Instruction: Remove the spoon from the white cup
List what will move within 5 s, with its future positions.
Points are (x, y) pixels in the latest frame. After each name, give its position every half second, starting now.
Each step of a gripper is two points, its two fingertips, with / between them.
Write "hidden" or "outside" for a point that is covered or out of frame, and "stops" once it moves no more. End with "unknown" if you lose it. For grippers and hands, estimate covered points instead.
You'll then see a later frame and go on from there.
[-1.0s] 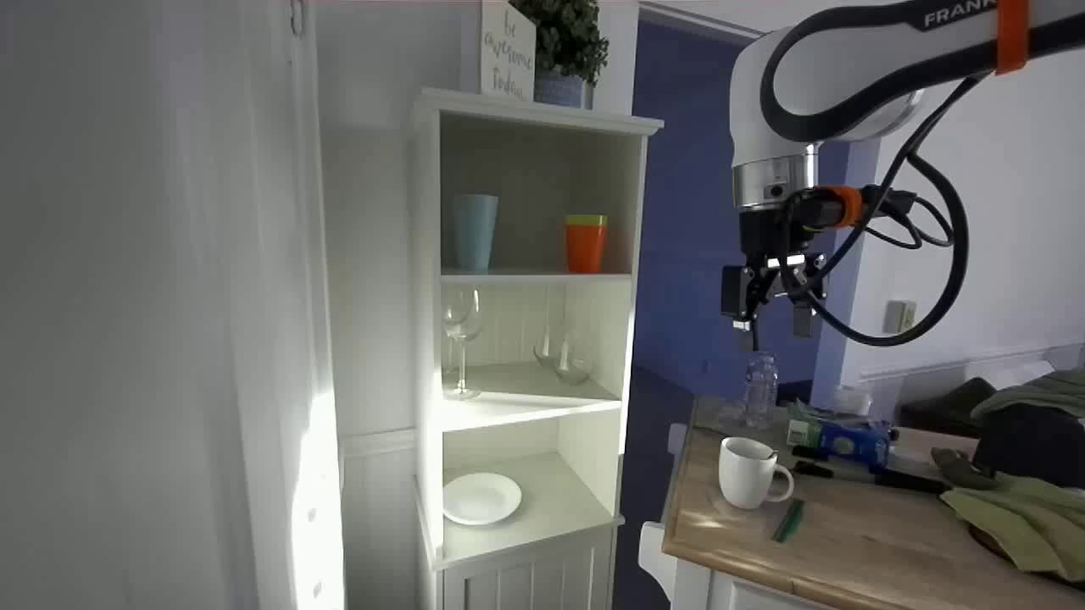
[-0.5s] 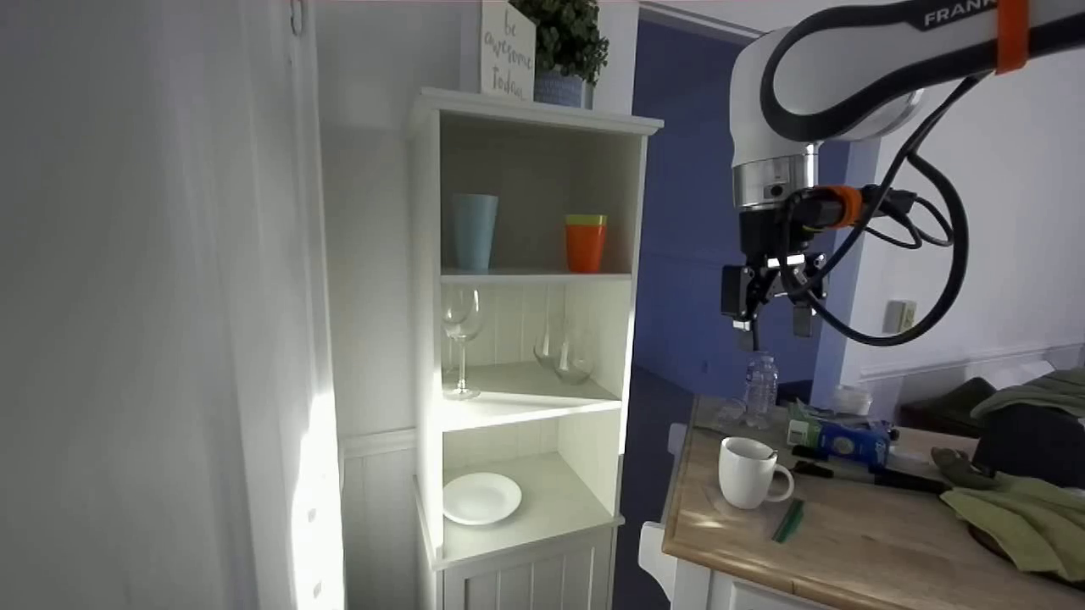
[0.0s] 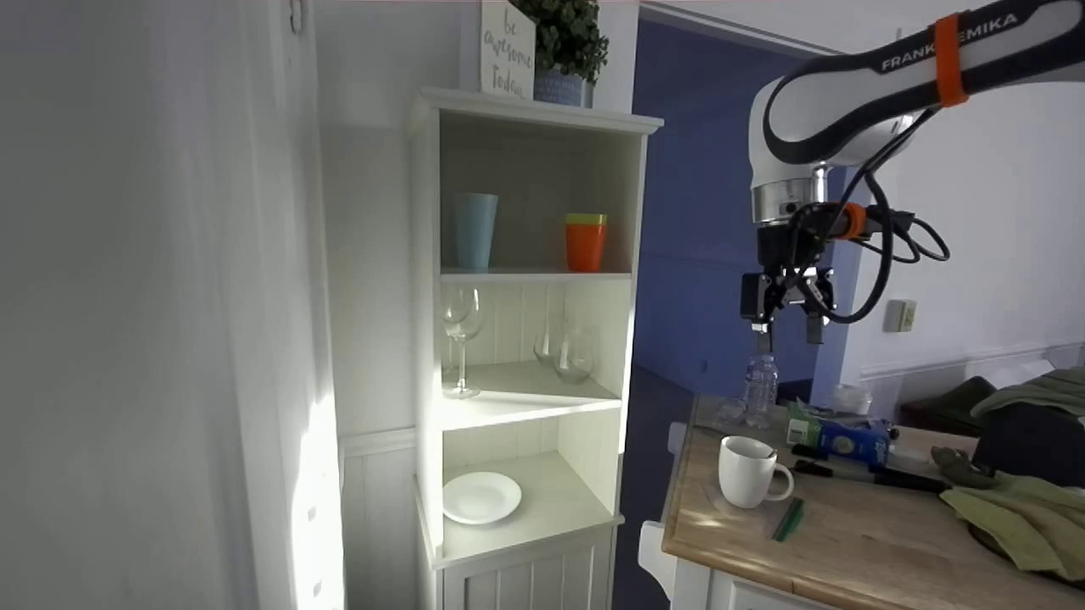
small metal spoon: (754, 471) (754, 471) (754, 471) (754, 471) (754, 471) (754, 471) (754, 471) (755, 469) (761, 456) (775, 432) (800, 415)
gripper: (815, 342)/(768, 350) (829, 376)/(794, 381) (807, 403)/(775, 409) (800, 405)/(767, 411) (792, 421)/(752, 427) (787, 447)/(761, 451) (786, 458)/(766, 462) (775, 459)/(771, 460) (784, 444)/(779, 444) (796, 415)/(791, 415) (818, 402)/(813, 402)

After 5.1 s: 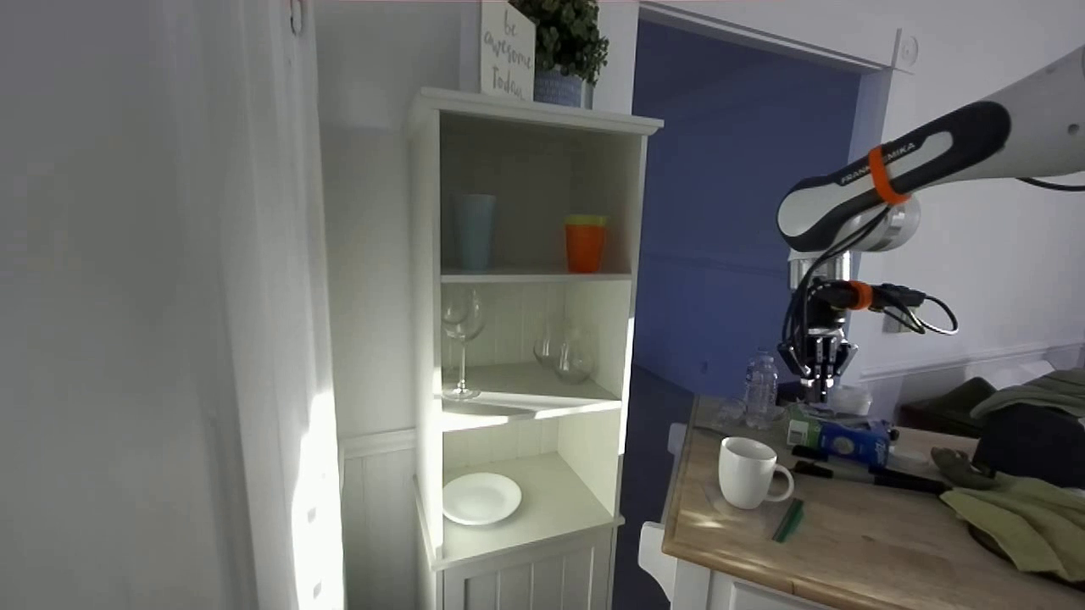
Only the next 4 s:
small metal spoon: (804, 413) (826, 426) (840, 453) (855, 480) (861, 494) stops
gripper: (820, 401)/(815, 402) (836, 413)/(830, 413) (844, 438)/(837, 438) (866, 477)/(859, 476) (869, 486)/(863, 485) (858, 496)/(850, 494) (857, 491)/(824, 483) (860, 438)/(805, 437) (856, 402)/(804, 409)

